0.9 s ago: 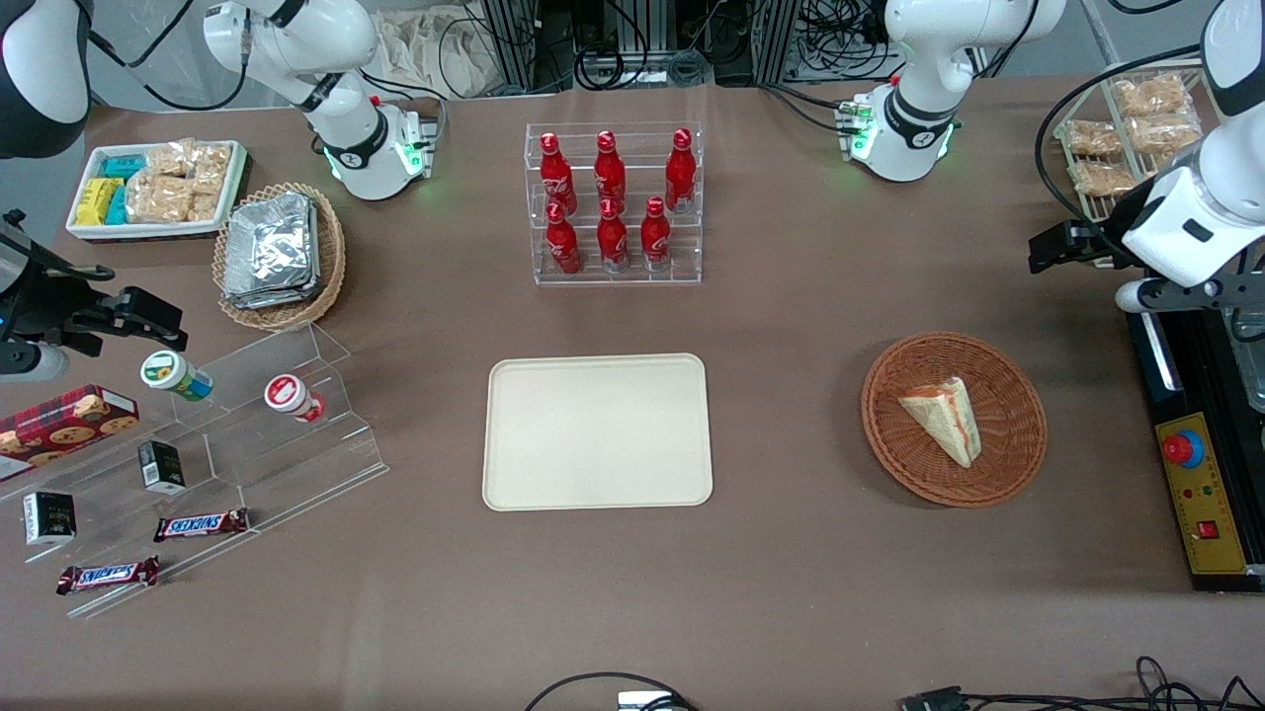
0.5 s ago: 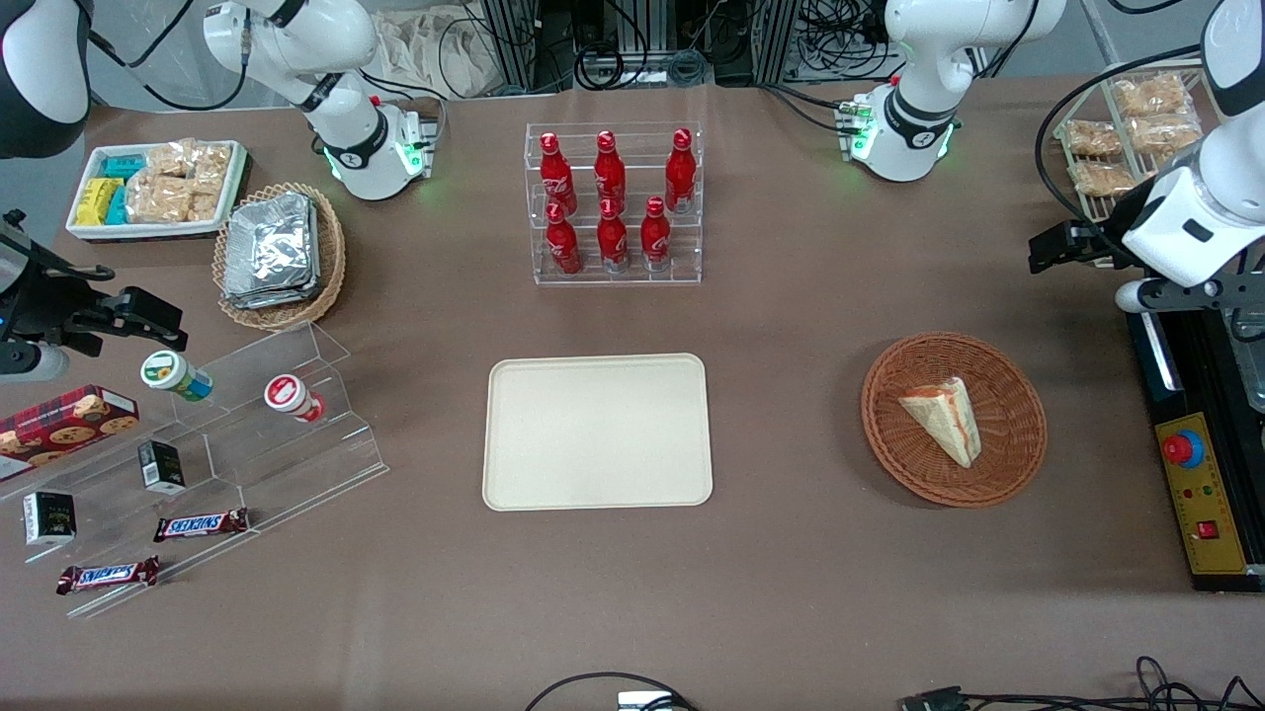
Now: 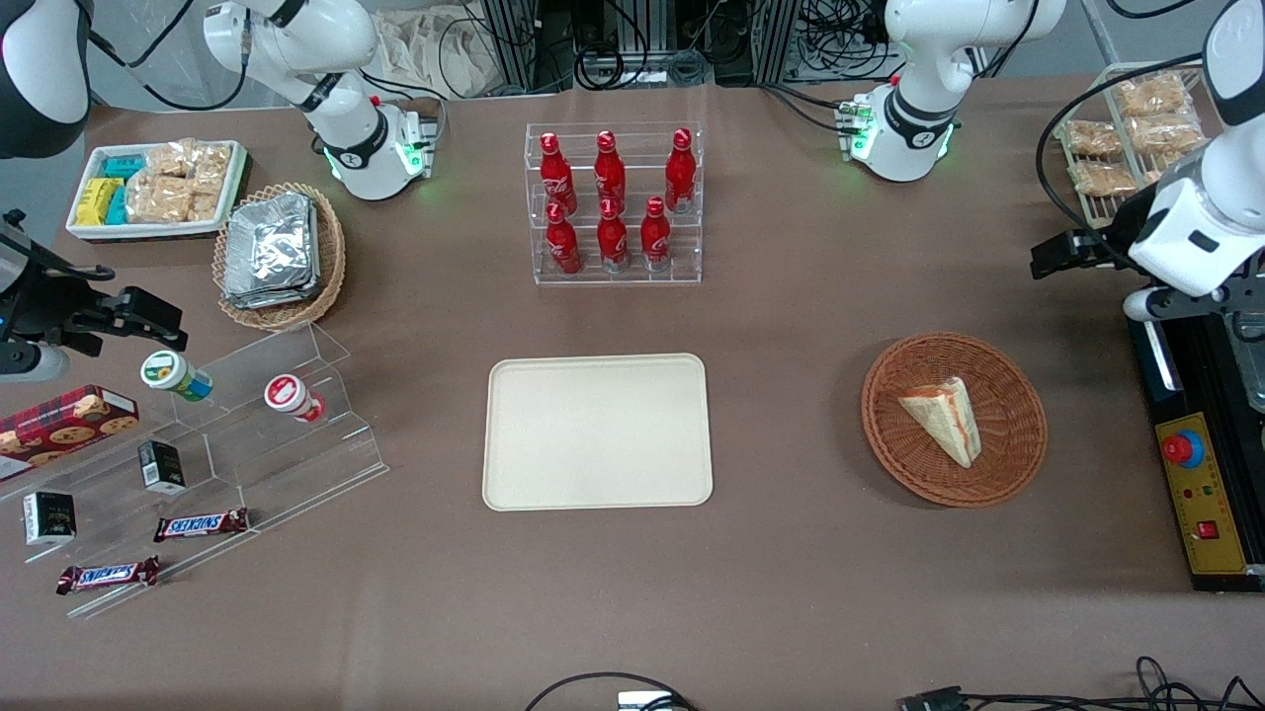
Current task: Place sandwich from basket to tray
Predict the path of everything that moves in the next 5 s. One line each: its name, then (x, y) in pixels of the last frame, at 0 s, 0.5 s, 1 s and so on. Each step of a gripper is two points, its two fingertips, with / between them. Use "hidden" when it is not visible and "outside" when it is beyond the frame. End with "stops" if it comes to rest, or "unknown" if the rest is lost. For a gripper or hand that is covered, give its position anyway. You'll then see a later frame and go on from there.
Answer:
wrapped triangular sandwich: (945, 419) (945, 419) (945, 419) (945, 419) (943, 420) (925, 423) (861, 425) (775, 429) hidden hidden (682, 438)
gripper: (1037, 271)/(1112, 261) (1002, 338)/(1064, 310) (960, 403)/(1012, 373) (934, 430)/(979, 400) (925, 425)/(962, 399) (926, 419)/(943, 410) (864, 411)/(877, 411) (753, 415)/(763, 415) (690, 423)/(699, 423) (678, 428)/(696, 428) (680, 426)/(736, 424)

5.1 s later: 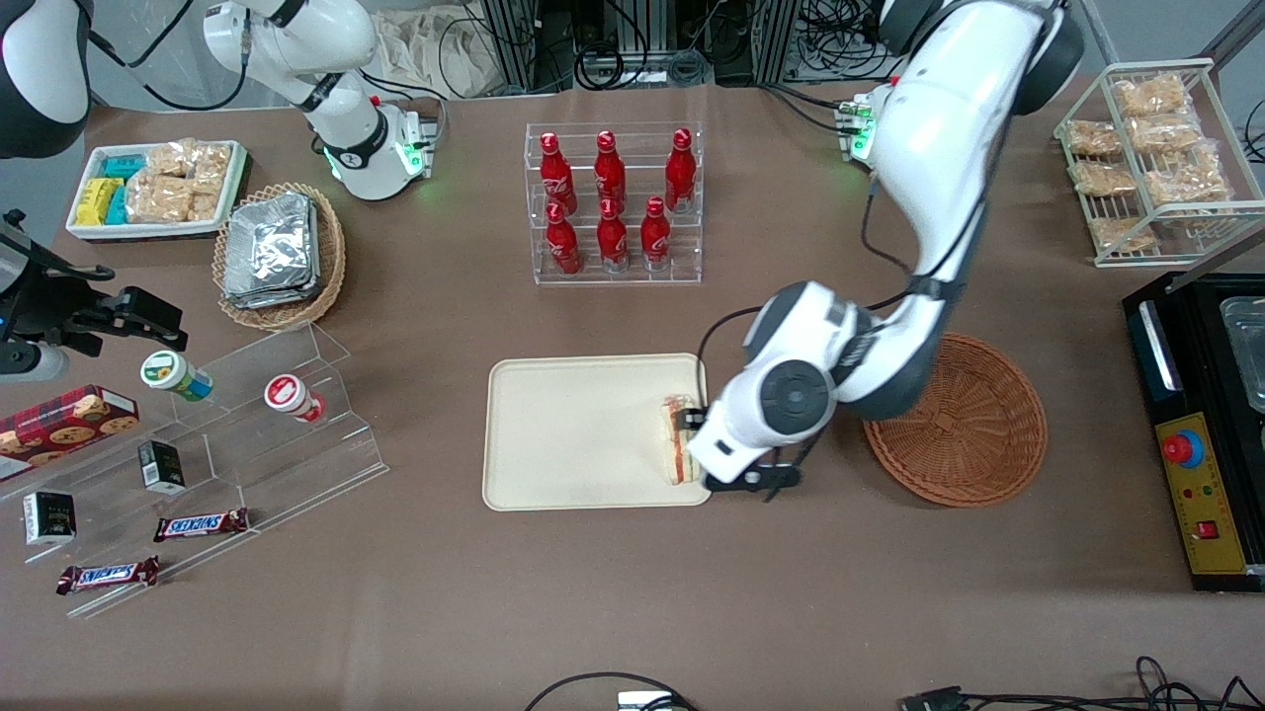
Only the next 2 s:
gripper: (692, 425)/(750, 421) (904, 370)/(974, 361) (1030, 284)/(1111, 274) (1013, 268)/(1090, 258) (1024, 267)/(1104, 258)

